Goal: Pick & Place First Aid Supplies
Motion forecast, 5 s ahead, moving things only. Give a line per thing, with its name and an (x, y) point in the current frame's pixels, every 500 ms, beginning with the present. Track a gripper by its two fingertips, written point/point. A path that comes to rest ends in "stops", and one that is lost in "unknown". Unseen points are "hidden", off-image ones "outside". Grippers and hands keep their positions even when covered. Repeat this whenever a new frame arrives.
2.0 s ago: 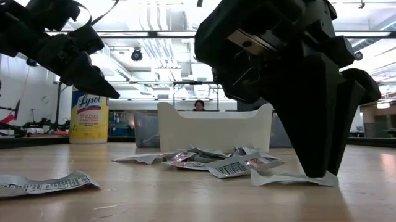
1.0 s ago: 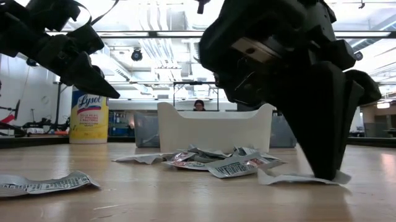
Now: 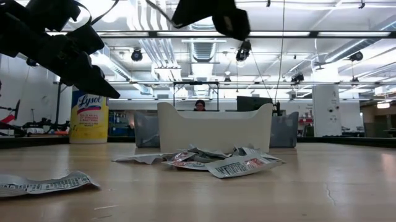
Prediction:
white printed first aid packet: (161, 11) (183, 44) (210, 76) (220, 89) (222, 95) hidden hidden hidden hidden hidden hidden
robot's left gripper: (119, 92)/(115, 87) (119, 92)/(115, 87) (119, 92)/(115, 87) (129, 73)/(125, 64) (126, 72)/(122, 62) (116, 71)/(112, 60) (114, 68)/(109, 57) (114, 69)/(109, 57) (113, 72)/(109, 61) (112, 71)/(106, 59) (108, 68)/(98, 54)
robot's right gripper: (176, 25)/(176, 25) (186, 44)/(186, 44) (213, 75)/(213, 75) (224, 86)/(224, 86) (223, 98)/(223, 98) (218, 114)/(218, 114) (216, 122)/(216, 122) (216, 124)/(216, 124) (217, 111)/(219, 112) (224, 71)/(225, 74) (226, 20)/(226, 23)

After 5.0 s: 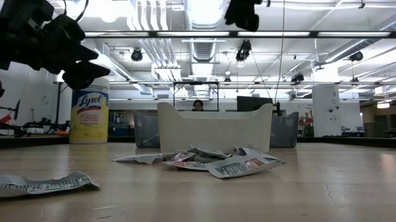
white printed first aid packet: (243, 166) (243, 166) (243, 166) (243, 166) (243, 166) (243, 166) (243, 166) (243, 166) (243, 166) (244, 166) (252, 165)
robot's left gripper: (108, 68)/(98, 54) (106, 68)/(94, 55) (103, 62)/(90, 49) (95, 64)/(79, 50) (91, 65)/(74, 51) (90, 64)/(73, 50) (90, 64)/(73, 49) (90, 64)/(73, 49) (90, 64)/(73, 49) (92, 60)/(75, 45) (92, 60)/(75, 45)
robot's right gripper: (226, 20)/(226, 23) outside/(233, 4) (240, 12)/(244, 17) (247, 50)/(258, 57) (256, 80)/(273, 84) (256, 97)/(271, 103) (259, 105)/(278, 112) (255, 137)/(277, 145) (265, 154)/(287, 160) (259, 167)/(280, 173) (280, 184)/(295, 186)

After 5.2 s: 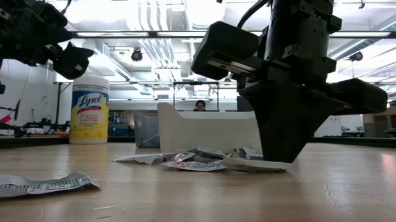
white printed first aid packet: (255, 165) (291, 170) (308, 173) (326, 177) (329, 178) (329, 178) (329, 178) (330, 179) (331, 178) (330, 175) (329, 173)
robot's right gripper: (297, 189)/(305, 190) (354, 201)/(356, 201) (355, 193)/(358, 193) (359, 175)/(368, 176) (353, 117)/(350, 124) (351, 120)/(332, 130) outside/(359, 135) outside outside (353, 219)/(349, 217) (355, 218)/(355, 218)

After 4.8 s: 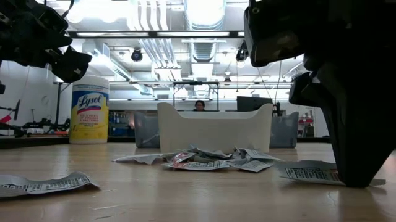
white printed first aid packet: (329, 173) (329, 173) (337, 152) (329, 120) hidden (168, 3) (195, 51) (212, 67) (221, 79) hidden hidden
robot's right gripper: (353, 217)/(353, 217) (362, 199)/(362, 199) (365, 177)/(365, 177) (336, 56)/(336, 56) outside outside (202, 69)/(202, 69) (219, 69)/(219, 69) (225, 71)/(225, 71) (227, 117)/(227, 117) (229, 127)/(229, 127)

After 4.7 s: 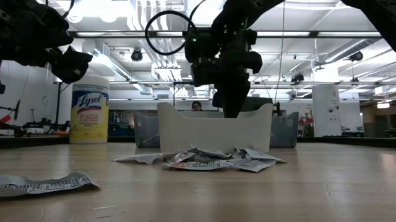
robot's right gripper: (229, 126)/(229, 126) (230, 130)/(229, 130) (230, 116)/(228, 120) (240, 44)/(240, 50) outside outside (219, 17)/(218, 28) (204, 62)/(204, 72) (202, 123)/(204, 131) (203, 143)/(207, 149) (209, 146)/(214, 151)

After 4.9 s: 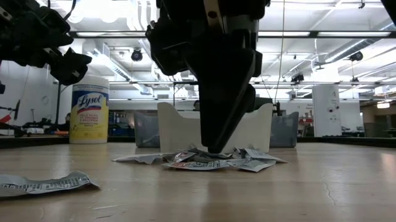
white printed first aid packet: (199, 165) (204, 163) (209, 161) (216, 161) (189, 136) (138, 2) (31, 157) (39, 155) stops
robot's left gripper: (90, 66)/(74, 50) (90, 66)/(74, 50) (90, 66)/(74, 50) (90, 66)/(74, 50) (90, 66)/(74, 50) (90, 66)/(74, 50) (90, 66)/(74, 50) (89, 66)/(75, 50) (94, 50)/(79, 32) (89, 55)/(74, 36) (77, 71)/(59, 52)
robot's right gripper: (210, 145)/(214, 151) (207, 155)/(212, 158) (222, 170)/(226, 172) (237, 181)/(238, 181) (206, 143)/(206, 143) outside (132, 18)/(132, 18) (145, 28)/(145, 28) (154, 32)/(154, 32) (173, 26)/(173, 26) (211, 18)/(211, 18)

